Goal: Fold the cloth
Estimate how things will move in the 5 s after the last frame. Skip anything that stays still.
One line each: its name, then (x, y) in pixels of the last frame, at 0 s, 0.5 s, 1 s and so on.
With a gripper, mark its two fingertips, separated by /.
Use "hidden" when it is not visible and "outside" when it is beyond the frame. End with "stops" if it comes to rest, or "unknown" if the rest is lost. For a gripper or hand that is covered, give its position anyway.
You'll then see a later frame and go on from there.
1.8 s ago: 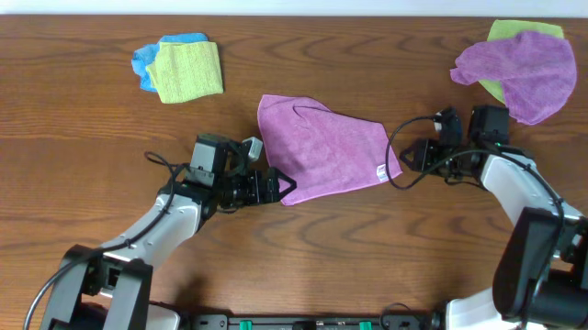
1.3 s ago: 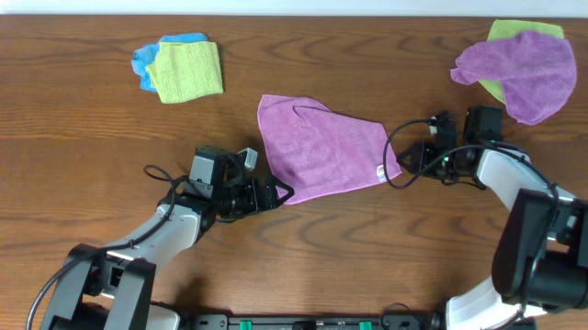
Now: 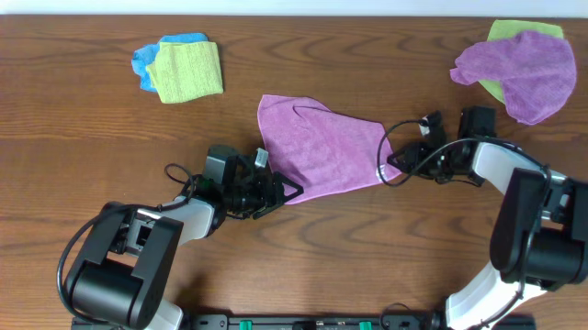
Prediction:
purple cloth: (322, 150) (321, 150) (320, 149) (318, 148) (312, 147) (311, 150) (315, 149) (319, 154) (321, 164) (322, 172) (322, 174)
robot's left gripper: (285, 201)/(303, 191) (287, 199)/(300, 192) (292, 195)/(292, 195) (282, 188)/(283, 188) (270, 187)/(270, 187) (266, 186)/(266, 186) (263, 180)/(264, 180) (261, 174)/(262, 174) (262, 179)/(262, 179) (260, 194)/(260, 193) (257, 192)/(257, 192)
robot's right gripper: (390, 162)/(399, 165) (390, 167)/(397, 170) (395, 170)/(395, 170) (387, 174)/(387, 174) (385, 168)/(385, 168) (383, 166)/(383, 166) (394, 155)/(394, 155) (397, 161)/(397, 161) (396, 173)/(396, 173) (405, 198)/(405, 198) (399, 187)/(399, 187)

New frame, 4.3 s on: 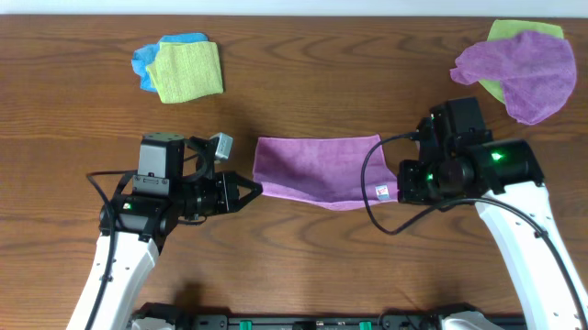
robot's left gripper: (261, 188)/(261, 188) (256, 196)/(256, 196) (259, 183)/(260, 183) (261, 158)/(261, 158) (260, 154)/(261, 154) (256, 154)/(257, 154) (256, 165)/(257, 165) (256, 172)/(257, 172) (249, 170)/(262, 168) (243, 149)/(271, 146) (259, 129)/(260, 129)
robot's right gripper: (402, 190)/(402, 190) (405, 196)/(405, 196) (392, 174)/(392, 174) (389, 157)/(389, 157) (393, 144)/(393, 144) (384, 147)/(384, 147) (386, 159)/(386, 159) (388, 169)/(388, 169) (384, 164)/(393, 166) (381, 155)/(399, 159) (404, 129)/(404, 129)

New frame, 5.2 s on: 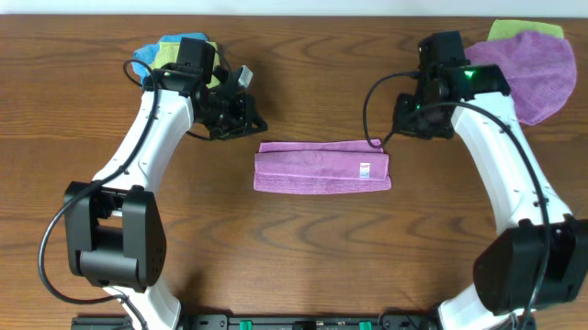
robot's left gripper: (266, 128)/(267, 127) (282, 146)/(283, 146) (274, 176)/(275, 176) (276, 174)/(276, 174) (274, 172)/(275, 173) (276, 160)/(277, 160) (277, 156)/(278, 156) (275, 166)/(275, 167) stops
robot's right gripper: (406, 130)/(406, 130) (420, 135)/(420, 135) (410, 175)/(410, 175) (404, 172)/(404, 172) (400, 171)/(400, 171) (400, 171)/(400, 171) (399, 171)/(399, 171) (400, 171)/(400, 171) (405, 171)/(424, 179) (388, 177)/(403, 182) (385, 183)/(395, 188)

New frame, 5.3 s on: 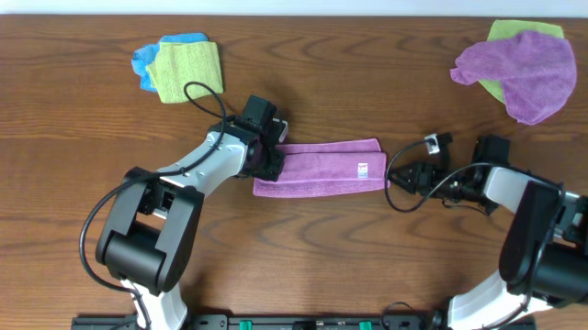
purple cloth: (322, 168) (322, 168) (322, 168) (322, 169) (321, 170) (317, 167) (314, 165) (313, 165) (306, 166) (299, 166) (293, 166)
robot's left gripper: (273, 170)/(274, 170) (273, 170)/(274, 170) (273, 170)/(274, 170) (273, 170)/(274, 170) (273, 170)/(274, 170) (273, 170)/(274, 170) (273, 170)/(273, 170) (273, 170)/(273, 170) (273, 170)/(273, 170) (273, 169)/(273, 170) (276, 156)/(277, 156)
robot's right gripper: (388, 173)/(400, 177) (389, 160)/(397, 165) (376, 164)/(384, 168) (370, 165)/(377, 167) (371, 170)/(371, 170) (370, 158)/(370, 158) (354, 150)/(354, 150) (351, 152)/(351, 152) (330, 159)/(330, 159) (316, 155)/(316, 155) (311, 159)/(311, 159)

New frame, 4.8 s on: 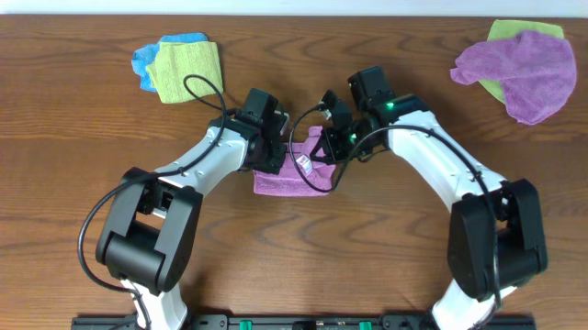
purple cloth: (295, 167) (291, 165) (286, 163) (282, 162) (280, 164) stops
robot's left gripper: (274, 162)/(275, 162) (273, 147)/(274, 148) (231, 121)/(232, 121) (201, 120)/(202, 121) (205, 122)/(206, 122) (205, 121)/(206, 121) (205, 120)/(206, 120) (198, 118)/(199, 118) (198, 144)/(201, 143) (219, 152)/(230, 152) (223, 175)/(234, 174)
robot's right gripper: (313, 158)/(313, 158) (313, 158)/(313, 158) (311, 149)/(311, 149) (293, 146)/(293, 146) (276, 159)/(276, 159) (268, 166)/(268, 166) (253, 175)/(275, 165) (245, 164)/(277, 150) (265, 155)/(301, 140) (353, 120)/(404, 106) (434, 194)/(496, 188)

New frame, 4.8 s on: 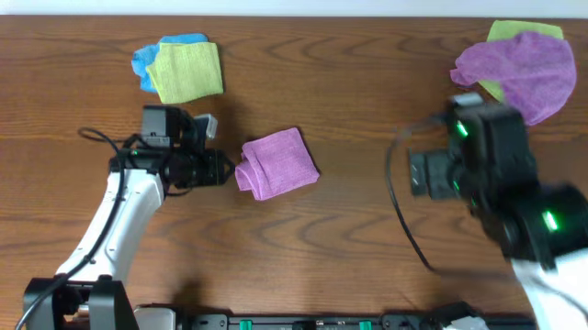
purple cloth: (277, 164) (277, 164) (277, 164) (277, 164) (277, 164) (281, 163) (286, 162) (292, 157) (294, 147) (290, 157) (293, 158)
robot's left gripper: (223, 170)/(234, 169) (222, 186)/(235, 184) (231, 181)/(257, 175) (224, 183)/(246, 176) (218, 189)/(244, 184) (240, 182)/(265, 177) (257, 175)/(280, 169) (272, 167)/(273, 167) (277, 151)/(277, 151) (269, 166)/(269, 166) (273, 171)/(273, 171)
robot's right gripper: (416, 163)/(476, 155) (418, 200)/(476, 193) (411, 200)/(467, 190) stops

